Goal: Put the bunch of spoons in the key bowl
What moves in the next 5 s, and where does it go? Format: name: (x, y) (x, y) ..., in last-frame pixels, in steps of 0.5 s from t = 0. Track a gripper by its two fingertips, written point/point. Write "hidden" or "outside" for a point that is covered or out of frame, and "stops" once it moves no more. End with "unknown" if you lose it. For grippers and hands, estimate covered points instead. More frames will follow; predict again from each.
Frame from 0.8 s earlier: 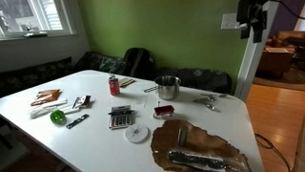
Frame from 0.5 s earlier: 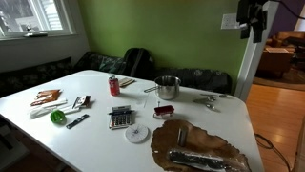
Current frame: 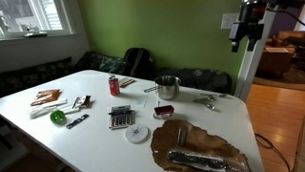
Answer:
bunch of metal measuring spoons: (209, 101) (209, 101) (209, 101) (209, 101) (209, 101) (209, 101) (210, 102) (210, 103) (204, 101) (189, 98) (183, 97)
gripper: (249, 52)/(235, 53) (251, 78)/(234, 81) (240, 77)/(223, 78) (219, 89)/(204, 86) (215, 92)/(200, 88) (207, 98)/(193, 95) (201, 99)/(190, 96) (200, 100)/(197, 99) (196, 95)/(196, 95) (189, 86)/(189, 86) (190, 80)/(190, 80)

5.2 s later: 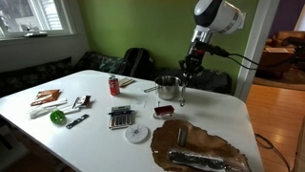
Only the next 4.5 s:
bunch of metal measuring spoons: (183, 96) (176, 99) (168, 103) (163, 107) (163, 112) (164, 117) (166, 123) (174, 135) (183, 146) (187, 152)
gripper: (186, 82)/(185, 82) (168, 85)/(168, 85) (162, 88)/(161, 88) (162, 88)/(162, 88) (160, 86)/(160, 86) (161, 89)/(160, 89) (165, 105)/(165, 105) (184, 121)/(184, 121) (200, 121)/(199, 122) (182, 110)/(172, 115)

